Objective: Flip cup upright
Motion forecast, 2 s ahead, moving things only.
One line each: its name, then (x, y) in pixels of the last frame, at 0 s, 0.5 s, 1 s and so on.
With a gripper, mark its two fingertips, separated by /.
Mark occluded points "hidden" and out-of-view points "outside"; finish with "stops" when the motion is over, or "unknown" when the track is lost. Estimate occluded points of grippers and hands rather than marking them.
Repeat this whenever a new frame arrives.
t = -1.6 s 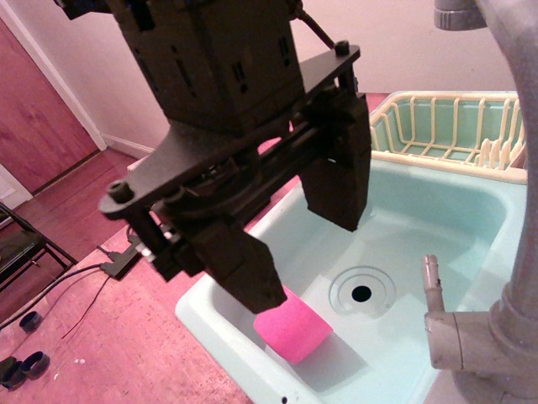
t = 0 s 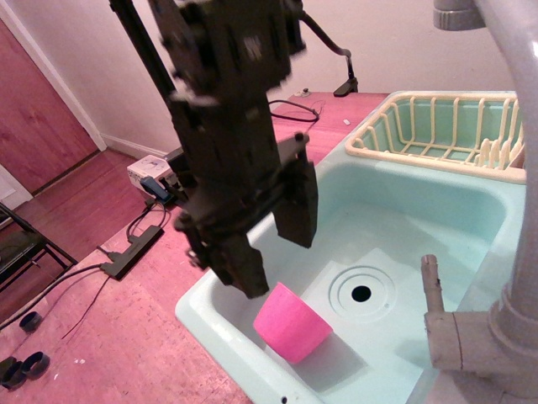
black robot gripper: (256, 294)/(297, 242) (258, 314)/(296, 264) (261, 334)/(295, 287) (252, 349)/(285, 306) (237, 361)/(270, 322)

